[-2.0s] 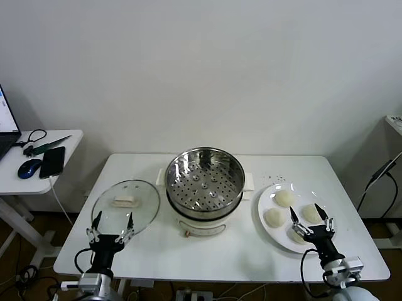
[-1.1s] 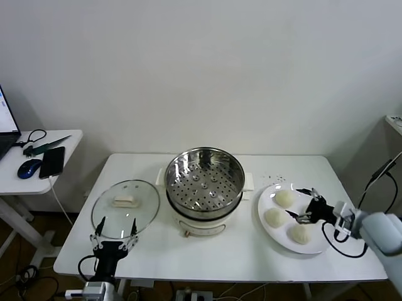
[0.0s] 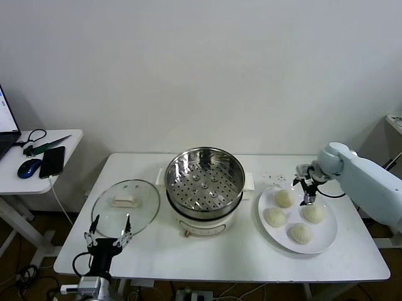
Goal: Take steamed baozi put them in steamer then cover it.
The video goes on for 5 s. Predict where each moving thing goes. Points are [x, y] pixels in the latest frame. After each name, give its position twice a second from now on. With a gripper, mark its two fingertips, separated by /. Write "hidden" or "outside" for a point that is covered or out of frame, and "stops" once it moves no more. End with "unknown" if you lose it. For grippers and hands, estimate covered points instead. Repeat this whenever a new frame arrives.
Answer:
white baozi: [285, 198] [285, 198] [284, 198] [283, 193] [261, 155] [230, 145] [211, 161] [208, 171] stops
robot's left gripper: [99, 214]/[128, 215] [97, 215]/[127, 216] [97, 216]/[127, 216] [97, 217]/[126, 218] [100, 218]/[129, 219] [101, 220]/[130, 221] [99, 221]/[129, 222] [100, 223]/[129, 223] [99, 224]/[128, 224] stops
robot's right gripper: [293, 188]/[299, 208] [286, 190]/[292, 209] [285, 193]/[290, 209] [282, 178]/[289, 194] [254, 139]/[268, 152] [212, 146]/[230, 152] [202, 165]/[220, 166] [198, 170]/[220, 171] [206, 159]/[229, 162] [249, 149]/[265, 167] [281, 187]/[290, 209]

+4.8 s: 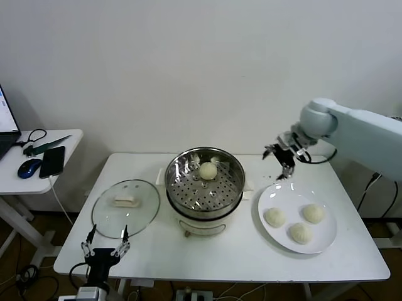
white baozi: [274, 218] [274, 218] [274, 218] [274, 218] [274, 216] [249, 199] [223, 183] [197, 166] [192, 177] [188, 186] [188, 187]
robot's left gripper: [96, 224]/[126, 224] [96, 225]/[126, 226] [96, 228]/[126, 229] [96, 229]/[126, 229] [96, 229]/[126, 230] [100, 228]/[130, 229] [102, 231]/[132, 232] [99, 233]/[129, 234] stops
robot's right gripper: [274, 171]/[284, 193] [284, 204]/[291, 226] [277, 207]/[282, 229] [274, 211]/[279, 230] [276, 206]/[280, 223] [266, 159]/[269, 177] [222, 143]/[225, 161] [193, 165]/[196, 183] [188, 176]/[192, 195] [189, 175]/[193, 196] [220, 157]/[226, 178]

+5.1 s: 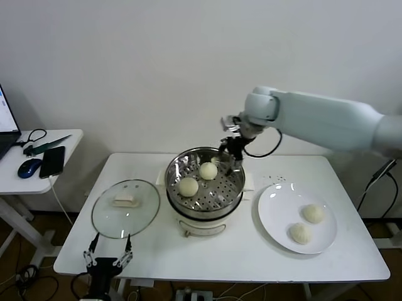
white baozi: [301, 233] [301, 233] [301, 233] [301, 233] [301, 231] [300, 221] [280, 168] [241, 173] [215, 186] [210, 199] [209, 202]
robot's right gripper: [229, 156]/[236, 178] [278, 185]/[286, 208] [301, 213]/[310, 236] [301, 222]/[310, 245] [299, 225]/[307, 245] [295, 210]/[305, 228] [268, 160]/[284, 173] [223, 160]/[244, 165] [202, 191]/[223, 191] [199, 203]/[221, 203] [198, 196]/[223, 195]

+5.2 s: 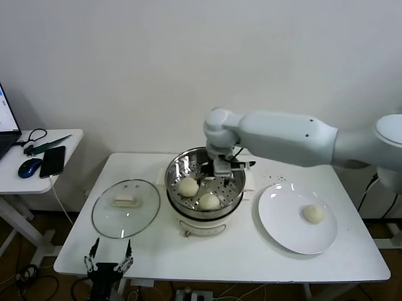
white baozi: [313, 213] [313, 213] [313, 213] [313, 213] [313, 213] [312, 213] [299, 193] [254, 156] [228, 160] [223, 175] [224, 186]
robot's left gripper: [100, 237]/[130, 239] [96, 234]/[126, 234] [96, 233]/[127, 234] [93, 236]/[124, 237] [94, 238]/[124, 239] [94, 238]/[124, 239] [98, 239]/[128, 240] [107, 237]/[137, 239] [114, 236]/[143, 239] stops
robot's right gripper: [203, 182]/[228, 184] [245, 152]/[262, 170] [298, 180]/[307, 202] [316, 200]/[323, 221] [313, 204]/[319, 225] [313, 207]/[318, 225] [298, 186]/[301, 203] [255, 147]/[257, 164] [225, 152]/[229, 170] [224, 169]/[228, 186] [224, 174]/[229, 194]

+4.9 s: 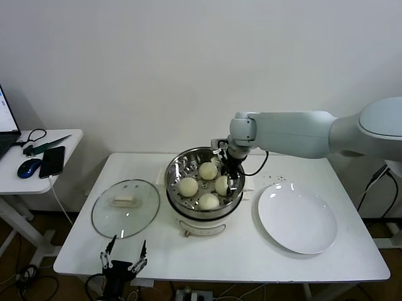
robot's left gripper: [117, 234]/[145, 239] [116, 234]/[145, 239] [110, 234]/[139, 238] [102, 226]/[132, 229] [89, 209]/[119, 216] [101, 198]/[113, 215] [119, 194]/[123, 210] [123, 187]/[125, 203] [121, 179]/[123, 195] [123, 180]/[125, 191] [122, 186]/[123, 188]
robot's right gripper: [224, 175]/[229, 194] [225, 168]/[230, 189] [227, 149]/[230, 172] [235, 136]/[227, 157] [261, 139]/[245, 154] [289, 163]/[271, 173] [300, 185]/[281, 194] [305, 193]/[285, 202] [304, 197]/[284, 206] stops

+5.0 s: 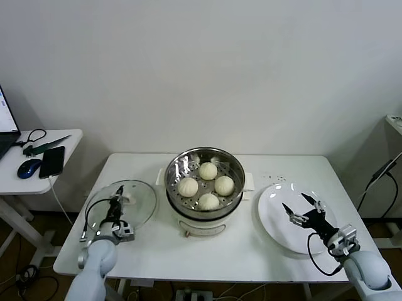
glass lid with white handle: [121, 209] [107, 199] [103, 185] [147, 174] [189, 173] [205, 175] [205, 177] stops
robot's left gripper: [122, 186]/[123, 188] [109, 177]/[109, 179] [95, 160]/[96, 162] [139, 146]/[140, 148] [191, 144]/[191, 145] [207, 149]/[207, 151] [203, 151]/[203, 153] [204, 154]/[204, 156] [204, 155]/[204, 157] [202, 149]/[203, 162] [195, 152]/[198, 171]
robot's right gripper: [302, 197]/[283, 207] [304, 196]/[284, 205] [306, 195]/[287, 204] [307, 195]/[288, 204] [311, 197]/[291, 206] [311, 197]/[291, 207] [310, 197]/[290, 207] [310, 198]/[290, 207] [309, 198]/[290, 207] [311, 198]/[291, 207] [311, 195]/[291, 203]

